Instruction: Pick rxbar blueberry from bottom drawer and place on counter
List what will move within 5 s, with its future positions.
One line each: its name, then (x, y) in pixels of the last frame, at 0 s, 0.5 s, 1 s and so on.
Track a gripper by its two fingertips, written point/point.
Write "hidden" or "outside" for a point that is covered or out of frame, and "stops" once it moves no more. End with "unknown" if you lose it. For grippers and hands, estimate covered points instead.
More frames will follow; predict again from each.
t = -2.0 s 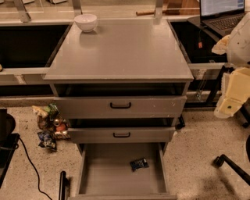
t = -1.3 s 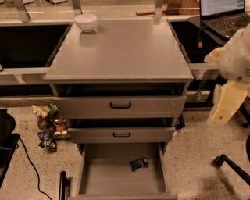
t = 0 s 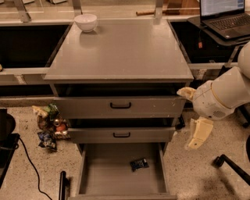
robot gripper: (177, 93)/(187, 148) (166, 109)/(176, 162) (153, 128)/(162, 178) (151, 133)/(159, 181) (149, 137)/(157, 184) (151, 141)/(157, 182) (154, 144)/(158, 181) (151, 147)/(155, 183) (148, 150)/(153, 184) (145, 153)/(150, 184) (142, 155)/(146, 184)

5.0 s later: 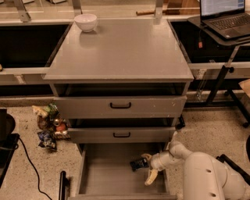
robot gripper: (142, 155)/(146, 184) (141, 156)/(145, 184) (138, 156)/(143, 183) (139, 155)/(144, 181) (140, 153)/(144, 179) (139, 153)/(143, 178) (138, 152)/(141, 178) (137, 153)/(141, 177) (137, 155)/(139, 175) (137, 154)/(140, 175) (137, 150)/(140, 176)

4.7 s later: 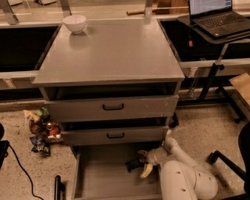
dark blue snack bar: (135, 165) (135, 165) (135, 165) (135, 165) (135, 165) (135, 167) (135, 168) (134, 168) (134, 168) (134, 163) (134, 158)
robot gripper: (138, 152)/(141, 177) (137, 150)/(139, 176) (136, 150)/(137, 177) (135, 153)/(136, 180) (133, 155)/(135, 182) (131, 161)/(133, 178) (131, 164)/(132, 176) (131, 164)/(132, 175) (131, 164)/(132, 175) (130, 160)/(132, 170) (130, 155)/(132, 165)

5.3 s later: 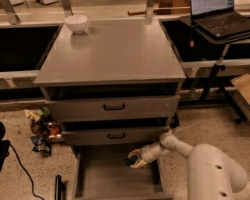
dark blue snack bar: (133, 160) (136, 156) (136, 156) (134, 156) (130, 148) (130, 140) (130, 132) (137, 114) (145, 100) (146, 94) (148, 77)
cardboard box: (243, 93) (243, 93) (243, 93) (243, 93) (243, 93) (243, 93) (243, 93) (243, 93) hidden hidden (244, 98)
robot gripper: (129, 157)/(130, 166) (130, 152)/(132, 163) (131, 152)/(133, 164) (129, 152)/(131, 164) (123, 143)/(127, 157) (123, 135)/(128, 149) (123, 127)/(128, 141) (129, 110)/(135, 124) (137, 96)/(143, 111) (138, 91)/(145, 105) (140, 75)/(148, 88)

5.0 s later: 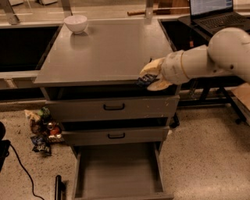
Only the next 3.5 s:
dark blue snack bar: (148, 77) (146, 68) (143, 59) (139, 52) (132, 49) (125, 46) (118, 41) (116, 48)
cardboard box: (244, 98) (245, 109) (246, 119) (247, 126) hidden hidden (248, 127) (242, 156)
robot gripper: (140, 75)/(148, 88) (137, 66)/(146, 79) (135, 57)/(144, 70) (131, 50)/(140, 63) (124, 47)/(134, 59) (118, 44)/(127, 56) (111, 39)/(121, 52) (104, 27)/(125, 55)

